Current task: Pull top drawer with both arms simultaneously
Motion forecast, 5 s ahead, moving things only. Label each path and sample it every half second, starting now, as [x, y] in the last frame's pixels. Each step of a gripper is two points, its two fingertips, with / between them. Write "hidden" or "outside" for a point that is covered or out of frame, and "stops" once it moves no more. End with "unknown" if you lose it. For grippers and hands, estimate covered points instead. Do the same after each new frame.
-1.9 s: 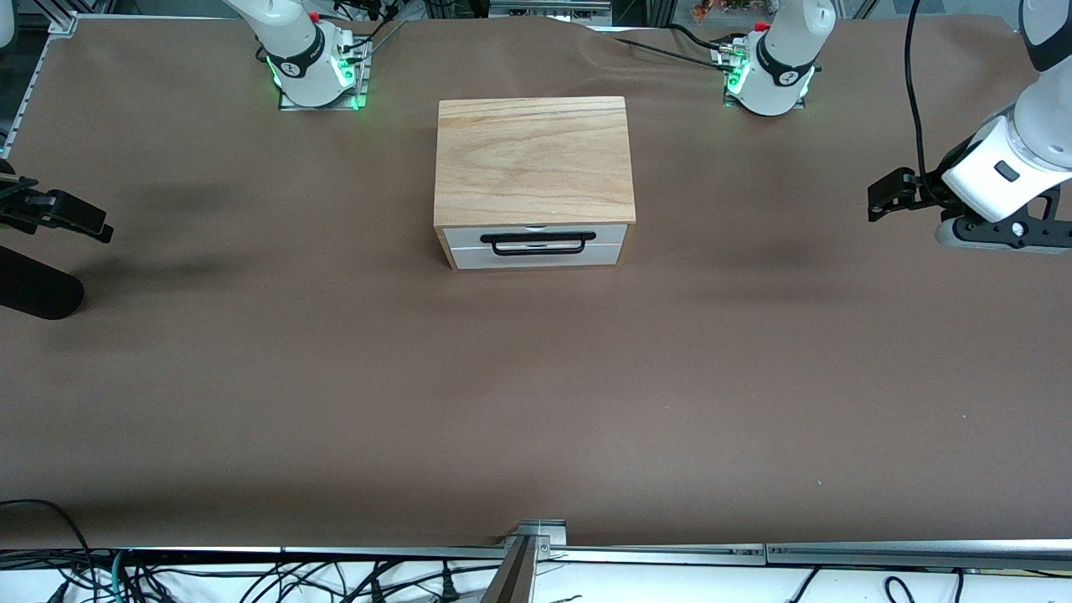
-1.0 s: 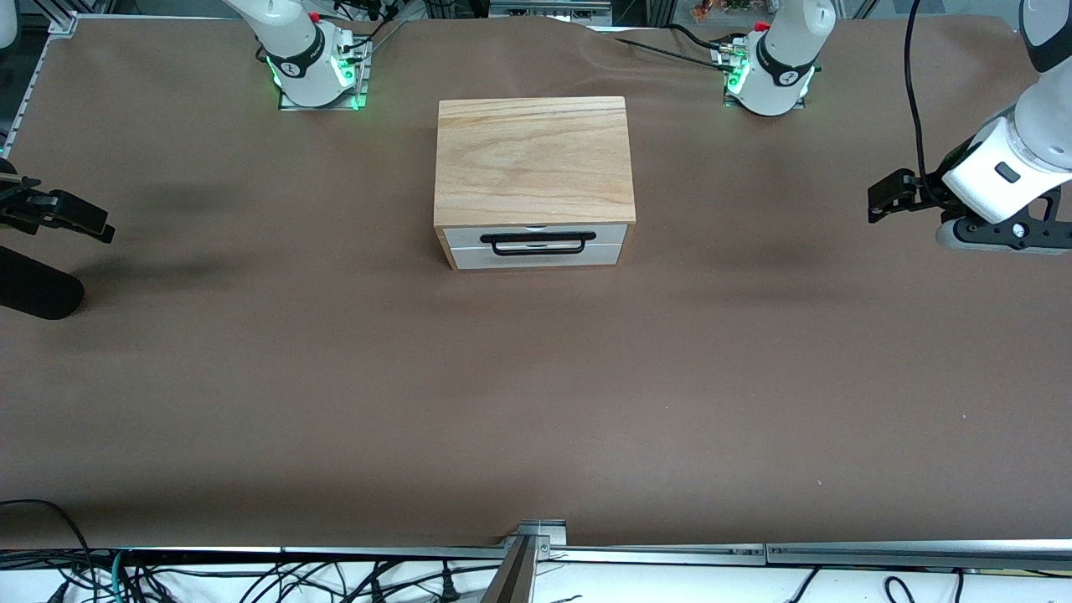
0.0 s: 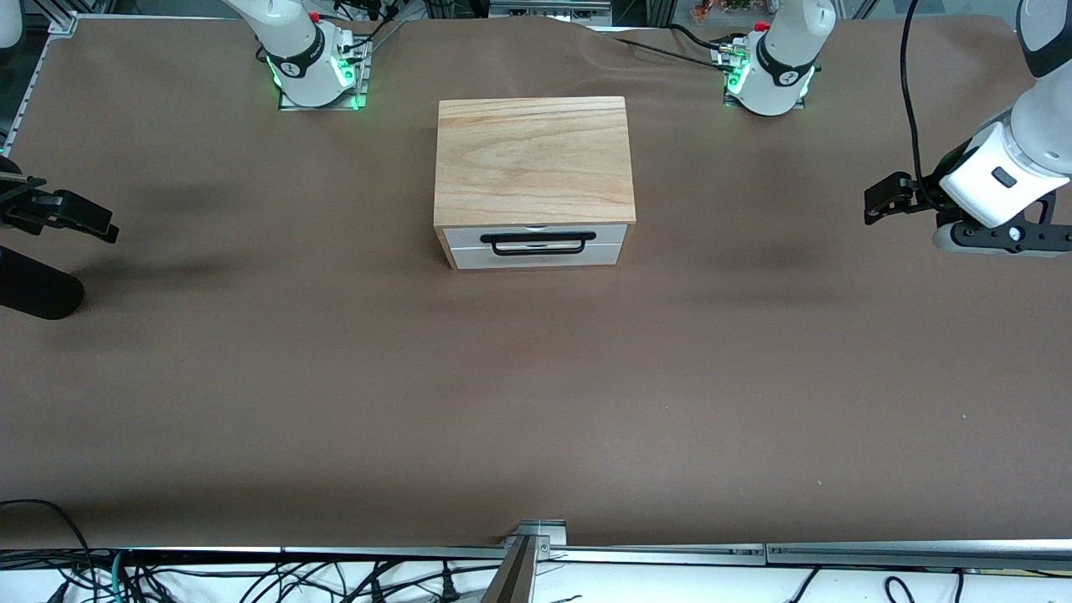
robot's left gripper: [868, 217]/[934, 220] [868, 217]/[934, 220] [850, 234]/[913, 238] [760, 276]/[802, 280] [667, 292]/[685, 300] [608, 279]/[613, 296] [576, 234]/[578, 256] [575, 232]/[577, 251] [566, 237]/[567, 248] stops
robot's right gripper: [43, 228]/[111, 236] [45, 229]/[113, 236] [131, 246]/[189, 248] [253, 255]/[282, 253] [339, 283]/[346, 267] [409, 289]/[404, 271] [462, 285]/[458, 266] [487, 270]/[485, 249] [502, 265]/[500, 242] [514, 258]/[513, 240] [516, 254]/[515, 243]

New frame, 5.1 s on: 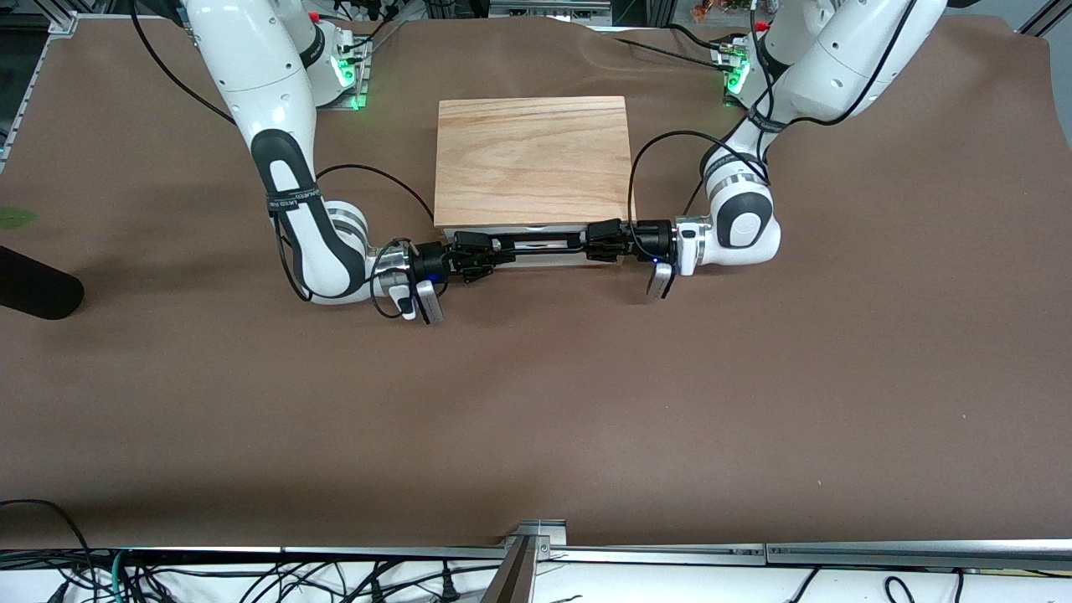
white-fronted wooden top drawer: [534, 179] [534, 179] [534, 179] [534, 182] [534, 187] [535, 200] [536, 216] [536, 227] [536, 235] [536, 244] [536, 245]
robot's left gripper: [565, 241]/[565, 243] [565, 241]/[565, 243] [565, 242]/[565, 244] [566, 244]/[566, 246] [566, 252]/[566, 253] [567, 265]/[567, 267] [568, 281]/[568, 282] [569, 294]/[569, 295] [570, 305]/[571, 306] [579, 310]/[580, 312] [595, 316]/[595, 317]
robot's right gripper: [516, 254]/[516, 243] [517, 249]/[517, 244] [517, 249]/[517, 244] [518, 252]/[517, 247] [518, 260]/[517, 255] [518, 274]/[518, 269] [519, 290]/[519, 286] [520, 304]/[520, 300] [521, 315]/[521, 311] [520, 318]/[520, 314] [489, 361]/[490, 353]

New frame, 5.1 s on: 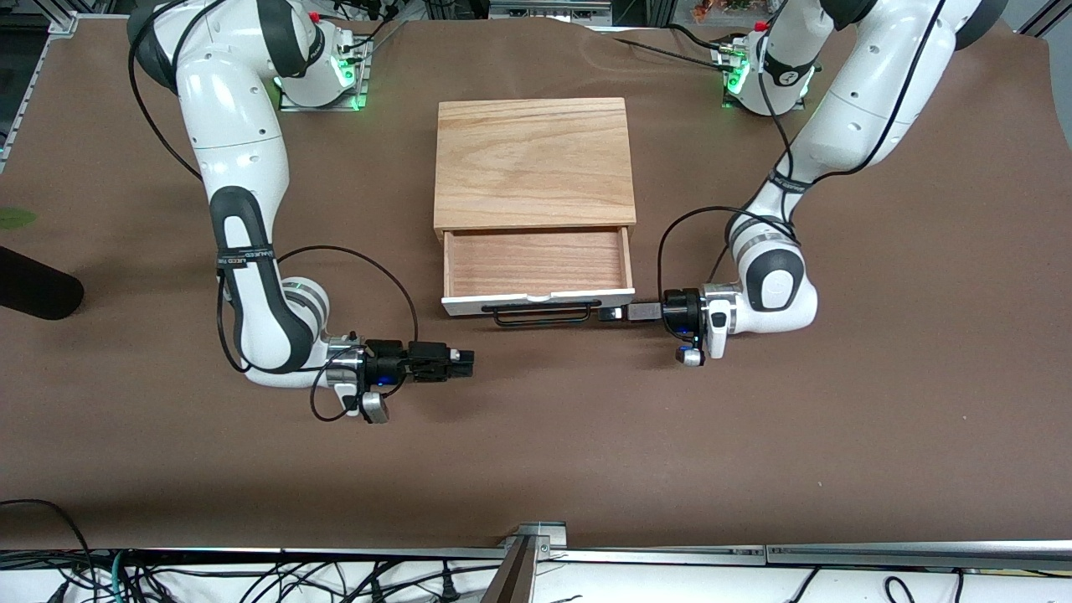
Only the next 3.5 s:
robot's left gripper: [598, 314]/[599, 315] [671, 316]/[683, 321] [751, 280]/[786, 291] [843, 251]/[903, 265] [862, 219]/[926, 225] [881, 195]/[947, 196] stops
robot's right gripper: [475, 369]/[477, 357] [401, 382]/[416, 365] [301, 372]/[334, 355] [189, 309]/[239, 299] [106, 282]/[169, 275] [11, 249]/[91, 242] [26, 203]/[100, 201] [32, 207]/[103, 206]

